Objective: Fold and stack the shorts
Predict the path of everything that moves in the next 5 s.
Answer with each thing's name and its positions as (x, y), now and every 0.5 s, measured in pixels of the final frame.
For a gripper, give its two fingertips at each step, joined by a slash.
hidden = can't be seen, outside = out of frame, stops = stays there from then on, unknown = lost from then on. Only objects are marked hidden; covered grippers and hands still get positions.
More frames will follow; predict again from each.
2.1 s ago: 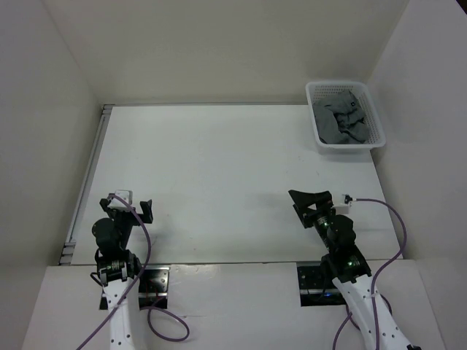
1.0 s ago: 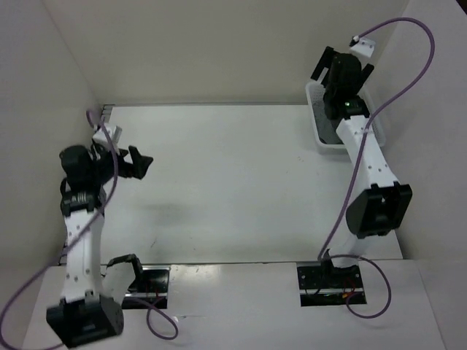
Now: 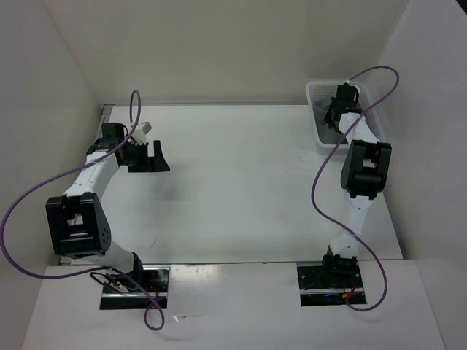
grey drawstring shorts: (340, 119) (327, 112) (265, 125) (218, 175) (218, 175) (217, 173) (215, 152) (222, 126) (222, 155) stops
robot's left gripper: (151, 169)/(169, 169) (154, 127)/(174, 131) (143, 115)/(166, 120) (156, 168)/(177, 173) (176, 184)/(194, 191) (194, 189)/(194, 189) (162, 124)/(162, 124) (151, 135)/(151, 135) (147, 202)/(161, 205) (132, 177)/(149, 177) (146, 184)/(161, 184)
robot's right gripper: (331, 120)/(331, 120) (353, 48)/(353, 48) (233, 55)/(249, 52) (229, 106)/(245, 104) (242, 145)/(256, 146) (244, 160)/(249, 161) (258, 134)/(258, 134) (253, 119)/(271, 114) (251, 173)/(266, 171) (248, 187)/(260, 187) (245, 192)/(259, 192)

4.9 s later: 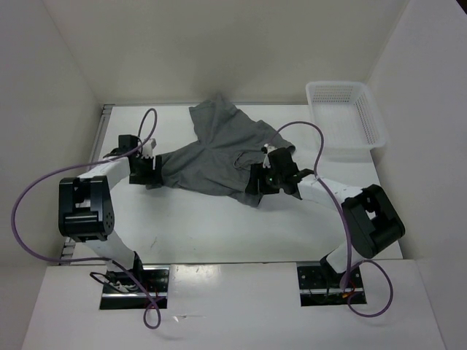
grey drawstring shorts: (222, 155) (222, 155) (222, 152) (224, 155) (217, 91) (215, 139) (216, 174) (217, 181) stops
robot's left gripper: (146, 183)/(162, 183) (155, 180)/(157, 180) (155, 180)/(155, 180) (152, 188)/(152, 188) (134, 75)/(134, 75) (147, 168)/(147, 168) (148, 215)/(153, 216) (140, 182)/(150, 182) (143, 194)/(151, 194) (145, 186)/(152, 186) (148, 188)/(154, 187)
robot's right gripper: (246, 190)/(258, 190) (250, 198)/(253, 198) (252, 180)/(252, 180) (273, 180)/(273, 180) (271, 61)/(271, 61) (261, 155)/(261, 155) (262, 202)/(262, 202) (273, 205)/(283, 206) (259, 203)/(264, 203) (261, 211)/(266, 212) (260, 211)/(265, 212)

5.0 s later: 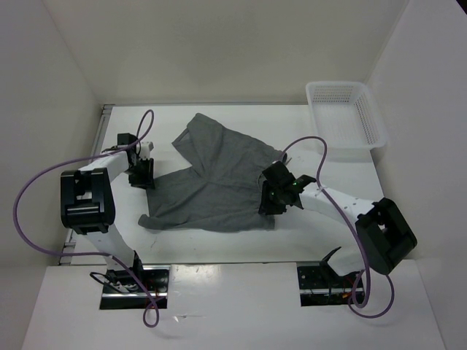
robot's left gripper: (147, 188)/(154, 187) (152, 189)/(152, 189) (149, 170)/(149, 170) (148, 178)/(155, 177) (147, 183)/(154, 183) (149, 174)/(155, 174) (154, 173)/(154, 173) (156, 156)/(156, 156) (151, 162)/(151, 162) (149, 160)/(149, 160) (135, 174)/(146, 173)
robot's right gripper: (260, 211)/(265, 212) (256, 213)/(267, 215) (258, 221)/(273, 226) (259, 227)/(274, 232) (258, 227)/(274, 232) (258, 227)/(274, 233) (259, 227)/(274, 233) (256, 225)/(273, 231) (262, 227)/(262, 227) (259, 226)/(267, 228) (255, 227)/(263, 228)

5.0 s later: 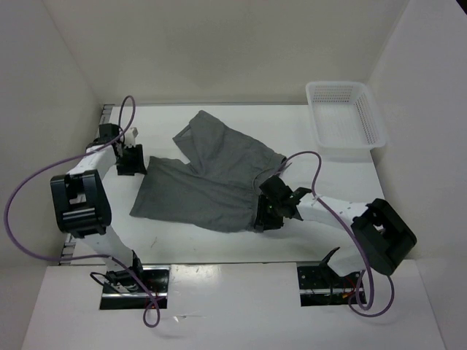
grey drawstring shorts: (209, 178) (208, 180) (205, 194) (204, 197) (204, 197) (204, 197) (203, 200) (202, 201) (202, 201) (202, 201) (203, 194)
robot's left gripper: (135, 174)/(146, 173) (134, 211)/(144, 210) (131, 229)/(135, 228) (142, 160)/(153, 161) (174, 149)/(183, 151) (179, 154)/(179, 154) (148, 167)/(150, 167) (146, 142)/(156, 142) (170, 147)/(179, 148) (174, 150)/(174, 150) (174, 139)/(174, 139)
robot's right gripper: (255, 227)/(263, 228) (259, 227)/(259, 227) (265, 227)/(271, 229) (255, 172)/(270, 174) (269, 160)/(285, 163) (273, 170)/(277, 172) (275, 170)/(275, 170) (272, 169)/(276, 170) (269, 166)/(281, 169) (274, 167)/(276, 168) (275, 160)/(275, 160)

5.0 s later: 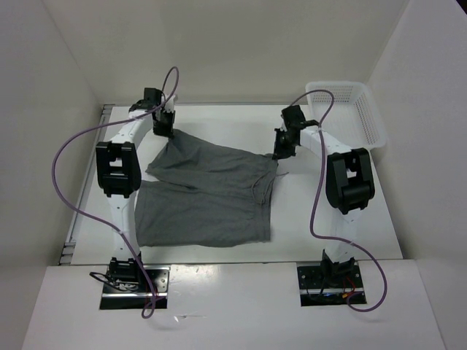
grey drawstring shorts: (203, 194) (210, 183) (215, 194) (214, 201) (217, 190) (215, 177) (216, 191) (217, 192) (217, 193) (217, 196) (216, 196)
robot's left gripper: (174, 137)/(174, 137) (167, 114)/(167, 114) (144, 169)/(144, 169) (143, 202)/(143, 202) (145, 149)/(145, 149) (152, 161)/(152, 161) (163, 213)/(163, 213) (166, 217)/(166, 217) (167, 219)/(167, 219) (168, 222)/(168, 222) (168, 218)/(168, 218)
robot's right gripper: (275, 158)/(275, 158) (278, 143)/(278, 143) (269, 178)/(269, 178) (270, 192)/(270, 192) (266, 139)/(266, 139) (274, 151)/(274, 151) (279, 170)/(288, 172) (277, 170)/(290, 175) (280, 187)/(280, 187) (275, 182)/(291, 189) (278, 184)/(284, 187)

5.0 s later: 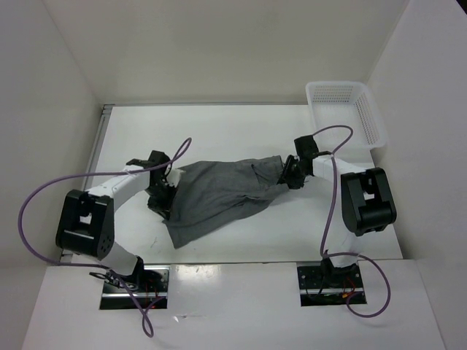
grey drawstring shorts: (216, 196) (208, 187) (199, 176) (197, 172) (196, 172) (200, 173) (202, 182) (198, 182) (198, 182) (198, 178) (200, 177)
robot's left gripper: (168, 218)/(168, 218) (154, 165)/(154, 165) (152, 168)/(152, 168) (151, 183)/(151, 183) (150, 182)/(150, 182) (135, 170)/(135, 170) (145, 215)/(150, 216) (132, 173)/(145, 173) (141, 165)/(150, 165) (142, 160)/(144, 160) (136, 145)/(146, 145)
robot's right gripper: (278, 184)/(284, 187) (263, 188)/(263, 189) (254, 174)/(265, 179) (249, 188)/(262, 192) (250, 194)/(250, 194) (266, 167)/(266, 167) (264, 186)/(276, 192) (261, 180)/(275, 191) (258, 184)/(268, 192) (261, 187)/(262, 188) (263, 183)/(264, 183)

